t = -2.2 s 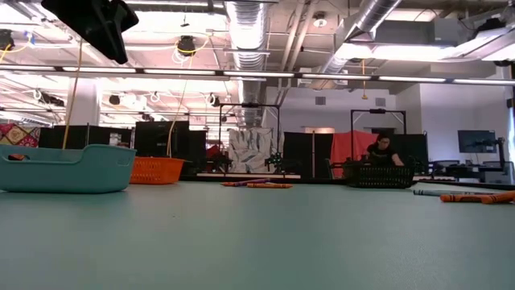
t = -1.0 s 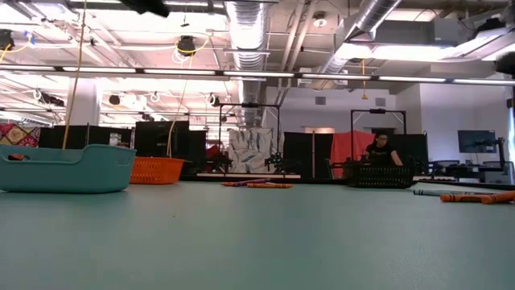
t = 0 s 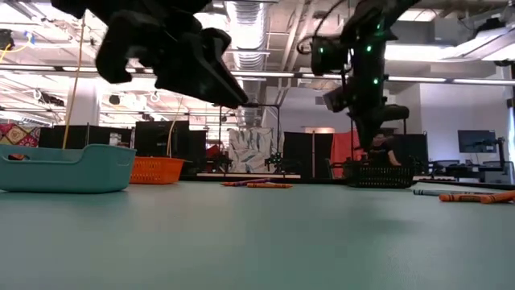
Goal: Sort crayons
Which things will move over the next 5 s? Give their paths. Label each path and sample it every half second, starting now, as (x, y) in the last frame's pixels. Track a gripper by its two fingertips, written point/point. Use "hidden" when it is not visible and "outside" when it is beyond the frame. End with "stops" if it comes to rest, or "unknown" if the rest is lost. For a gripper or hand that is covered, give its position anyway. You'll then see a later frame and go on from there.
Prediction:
robot's left gripper: (247, 101)/(241, 105) (259, 102)/(254, 104) (260, 99)/(255, 101) (256, 101)/(250, 102) (239, 127)/(234, 131) (239, 128)/(234, 131) (239, 128)/(234, 131) (239, 128)/(234, 131) (239, 128)/(234, 131) (241, 126)/(238, 130) (245, 135)/(244, 139)
robot's right gripper: (366, 146)/(366, 146) (369, 153)/(369, 153) (365, 154)/(364, 153) (365, 154)/(364, 152) (335, 148)/(333, 146) (292, 145)/(287, 144) (289, 184)/(286, 183) (285, 186)/(283, 186) (289, 190)/(288, 190) (292, 191)/(292, 191) (290, 171)/(290, 171)

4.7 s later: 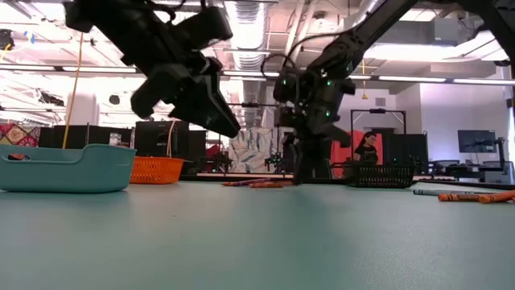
orange crayon: (276, 184) (269, 172) (257, 148) (255, 131) (250, 128) (204, 155) (193, 146) (185, 140) (189, 140) (195, 134) (179, 125)
robot's left gripper: (240, 130)/(238, 134) (250, 133)/(250, 137) (247, 135)/(249, 140) (242, 140)/(244, 144) (249, 132)/(249, 132) (199, 159)/(199, 159) (168, 142)/(168, 142) (163, 145)/(163, 146) (180, 143)/(180, 143) (196, 138)/(196, 138) (174, 118)/(173, 119)
robot's right gripper: (294, 183)/(294, 183) (290, 172)/(290, 172) (276, 150)/(276, 150) (267, 124)/(267, 124) (279, 127)/(277, 127) (302, 136)/(294, 132) (297, 133)/(293, 130) (294, 134)/(291, 131) (283, 123)/(279, 120) (262, 111)/(262, 108) (296, 114)/(297, 110)

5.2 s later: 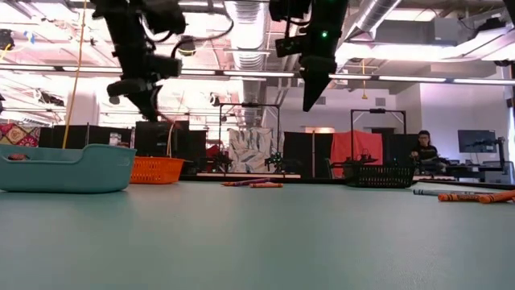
orange crayon: (167, 119) (152, 143) hidden hidden hidden hidden hidden hidden hidden hidden hidden
robot's left gripper: (155, 122)/(155, 122) (136, 151)/(136, 151) (138, 153)/(135, 158) (154, 123)/(152, 124) (166, 100)/(159, 96) (190, 53)/(178, 42) (263, 98)/(246, 96) (331, 71)/(323, 67) (336, 64)/(331, 57) stops
robot's right gripper: (305, 111)/(305, 107) (306, 105)/(304, 102) (345, 103)/(338, 100) (413, 72)/(387, 77) outside outside outside outside outside outside outside

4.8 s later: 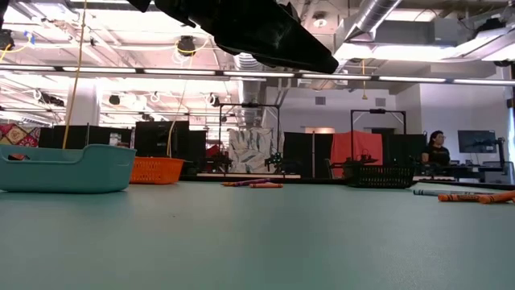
robot's left gripper: (336, 65)/(330, 59) (335, 66)/(330, 58) (336, 65)/(331, 57) outside outside outside outside outside outside outside (248, 81)/(248, 82)
robot's right gripper: outside outside outside outside outside outside outside outside outside outside (398, 7)/outside

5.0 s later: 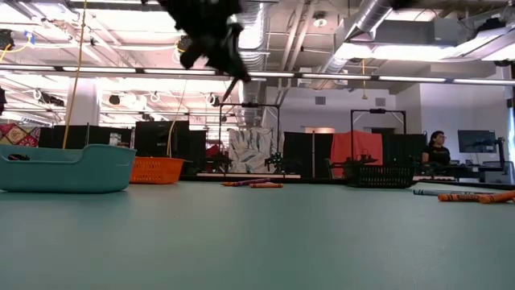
orange crayon: (232, 86) (185, 124) (149, 148) (146, 153) hidden hidden hidden hidden hidden hidden hidden
robot's left gripper: (248, 81)/(248, 82) (201, 122)/(201, 122) (163, 151)/(163, 151) (157, 157)/(157, 158) (161, 155)/(160, 157) (182, 146)/(181, 149) (210, 133)/(207, 135) (212, 119)/(207, 122) (210, 116)/(205, 118) (215, 107)/(210, 109) (213, 106)/(207, 108)
robot's right gripper: (398, 7)/outside (412, 60)/(412, 45) (408, 63)/(411, 49) (399, 65)/(403, 50) (397, 65)/(401, 51) (393, 67)/(397, 52) (381, 75)/(383, 56) (380, 86)/(383, 73) (327, 59)/(345, 68) (287, 34)/(315, 58) (280, 41)/(309, 62)

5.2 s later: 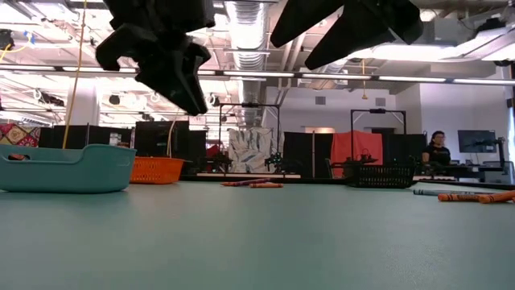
purple crayon: hidden hidden hidden hidden hidden hidden hidden hidden (27, 115) (56, 106) (100, 106)
robot's left gripper: (205, 112)/(199, 114) (174, 120)/(162, 119) (77, 108)/(51, 100) outside outside outside outside outside outside (50, 102)/(50, 102) (95, 112)/(95, 112)
robot's right gripper: (277, 44)/(306, 64) (271, 51)/(301, 69) (223, 31)/(258, 59) (220, 64)/(252, 88) (222, 61)/(251, 84) (226, 59)/(252, 82) (224, 58)/(252, 82) (228, 62)/(255, 85) (233, 71)/(258, 90) (221, 63)/(248, 84) (260, 96)/(271, 101)

